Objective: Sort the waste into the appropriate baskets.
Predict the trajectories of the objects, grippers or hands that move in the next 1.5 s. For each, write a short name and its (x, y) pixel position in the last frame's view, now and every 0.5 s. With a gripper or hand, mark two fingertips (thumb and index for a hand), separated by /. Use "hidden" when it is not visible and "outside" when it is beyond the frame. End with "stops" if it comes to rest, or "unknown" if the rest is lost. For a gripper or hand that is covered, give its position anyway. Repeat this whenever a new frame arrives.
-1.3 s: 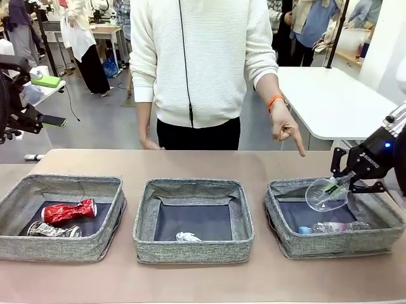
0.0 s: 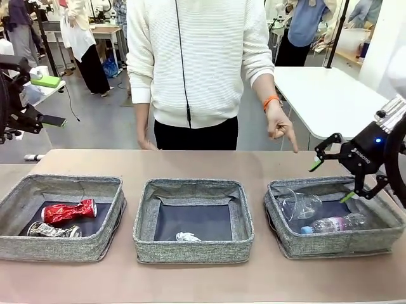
hand on the left: (158, 150)/(153, 158) (145, 150)/(140, 158) (140, 150)/(135, 158) (141, 150)/(137, 158)
hand on the right: (270, 137)/(296, 152) (232, 151)/(240, 159) (219, 154)/(224, 162) (218, 154)/(223, 162)
robot's right gripper: (339, 200)/(311, 170) (310, 140)/(296, 101) (292, 134)/(290, 98) (300, 131)/(294, 93)

